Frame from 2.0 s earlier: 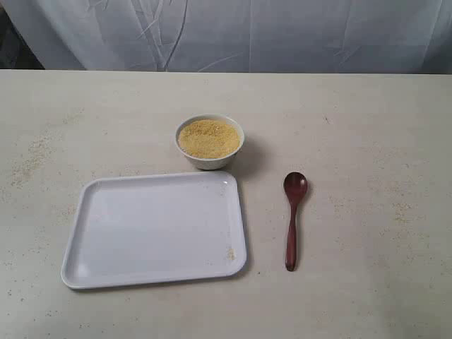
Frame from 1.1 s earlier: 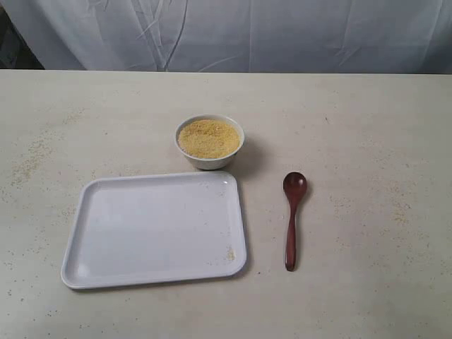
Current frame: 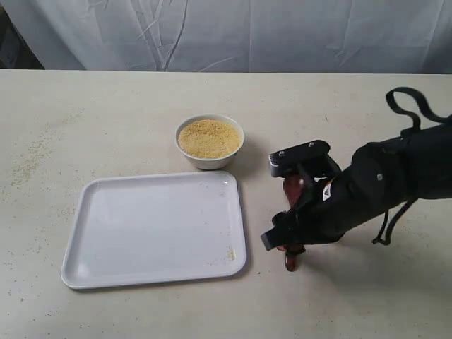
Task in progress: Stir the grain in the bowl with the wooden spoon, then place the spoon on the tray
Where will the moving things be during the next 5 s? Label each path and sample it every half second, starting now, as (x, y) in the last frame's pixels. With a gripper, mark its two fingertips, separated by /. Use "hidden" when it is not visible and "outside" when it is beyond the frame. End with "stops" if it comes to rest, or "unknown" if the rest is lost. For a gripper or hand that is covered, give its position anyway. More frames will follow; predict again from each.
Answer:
dark red wooden spoon: (295, 220) (328, 156) (272, 123) (246, 135) (237, 146) (239, 145) (244, 142) (246, 138) (244, 133) (242, 127) (243, 116)
robot's right gripper: (275, 242)/(309, 226) (307, 228)/(315, 223) (259, 129)/(265, 121) (259, 143)/(262, 135) (256, 157)/(259, 149) (258, 138)/(260, 129) (268, 127)/(269, 118) (261, 149)/(262, 140) (259, 139)/(260, 130) (259, 135)/(260, 126) (261, 148)/(262, 139)

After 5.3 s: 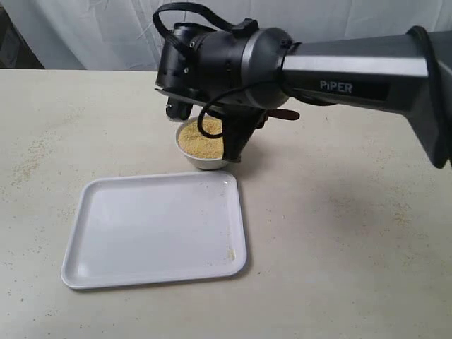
dark red wooden spoon: (244, 109) (222, 152) (200, 195) (186, 220) stops
robot's right gripper: (262, 120)/(264, 110) (237, 167)/(242, 159) (192, 240)/(198, 232) (178, 113)/(181, 110) (322, 289)/(323, 286) (450, 180)/outside outside stops

